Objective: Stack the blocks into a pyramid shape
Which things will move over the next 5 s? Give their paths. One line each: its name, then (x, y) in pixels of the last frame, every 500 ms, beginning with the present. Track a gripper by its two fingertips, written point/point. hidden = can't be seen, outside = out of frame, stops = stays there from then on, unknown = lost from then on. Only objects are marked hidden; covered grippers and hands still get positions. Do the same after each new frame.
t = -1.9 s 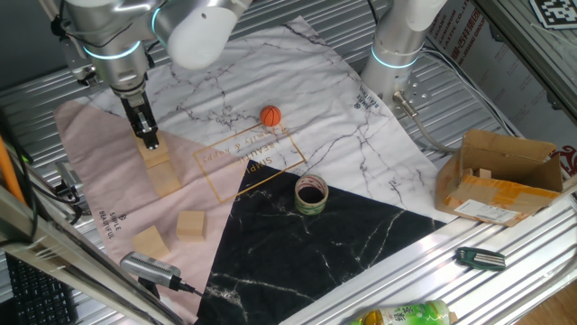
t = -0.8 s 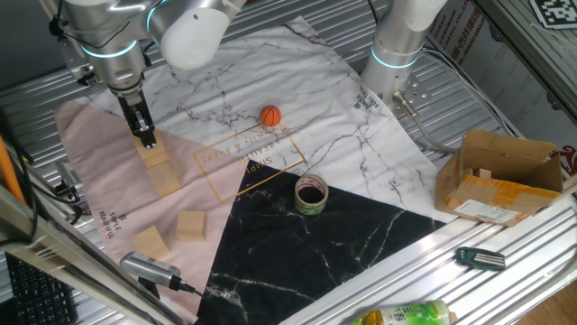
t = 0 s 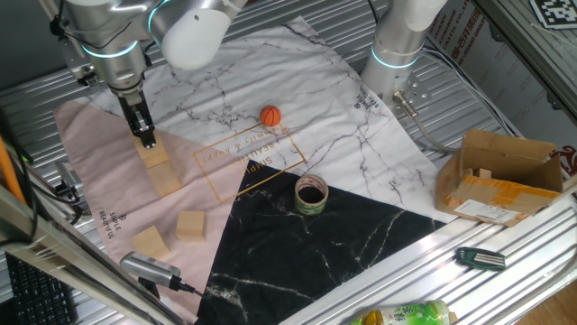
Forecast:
gripper: (150, 147)/(143, 131) (150, 147)/(142, 131) (150, 147)/(142, 132) (150, 147)/(142, 132) (150, 147)/(142, 132) (150, 147)/(142, 132) (150, 147)/(142, 132) (152, 147)/(140, 127) (153, 141)/(140, 119) (151, 140)/(138, 117) (142, 164)/(133, 138)

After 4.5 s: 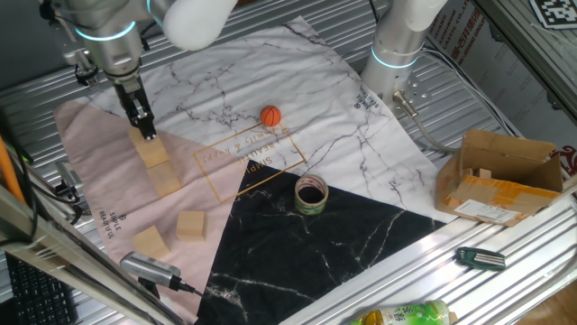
gripper: (151, 140)/(138, 117) (142, 164)/(133, 138) (135, 196)/(127, 168) (137, 224)/(129, 196) (149, 232)/(138, 205) (152, 241)/(141, 214) (153, 240)/(142, 213) (153, 240)/(141, 213) (154, 238)/(140, 217) (156, 238)/(140, 214) (152, 246)/(139, 219)

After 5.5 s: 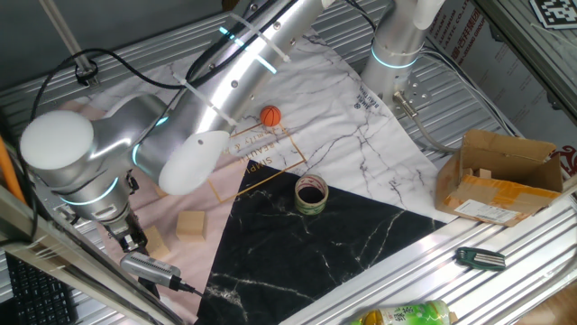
gripper: (147, 256)/(136, 228) (151, 257)/(140, 229) (157, 254)/(145, 227) (156, 256)/(144, 229) (156, 256)/(145, 229) stops

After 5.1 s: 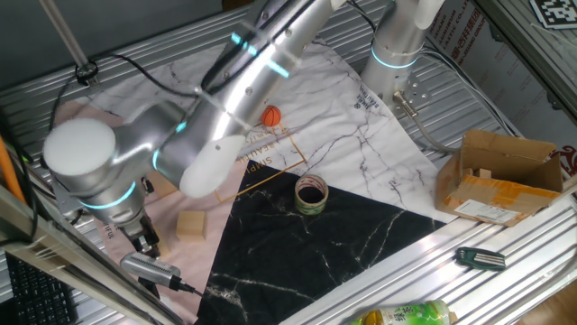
wooden cube block: (152, 244) (153, 242) (151, 237) (152, 232) (161, 226) (166, 223) (169, 222) (172, 223) (175, 222) (181, 210) (179, 196)
gripper: (156, 253)/(147, 233) (158, 248)/(148, 229) (155, 243)/(146, 223) (158, 238)/(148, 218) (166, 227)/(152, 210) (177, 220)/(156, 210) (181, 215)/(156, 218) (182, 211)/(158, 222) (182, 209)/(160, 223) (185, 201)/(163, 213) (191, 187)/(168, 197)

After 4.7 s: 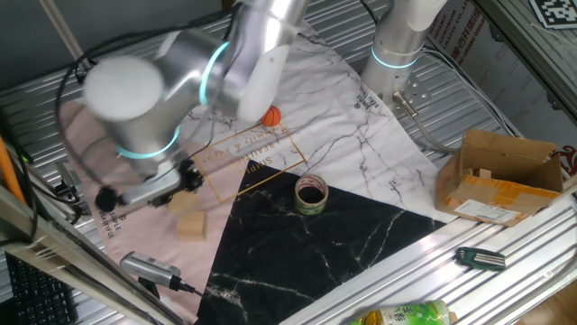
wooden cube block: (184, 201) (176, 192) (171, 185) (167, 176) (164, 171) (162, 169) (161, 167) (161, 166) stops
gripper: (191, 191)/(169, 202) (184, 185)/(162, 195) (182, 173)/(160, 182) (173, 164)/(152, 173) (170, 162)/(148, 171) (170, 160)/(149, 169) (170, 156)/(149, 165) (169, 156)/(147, 165) stops

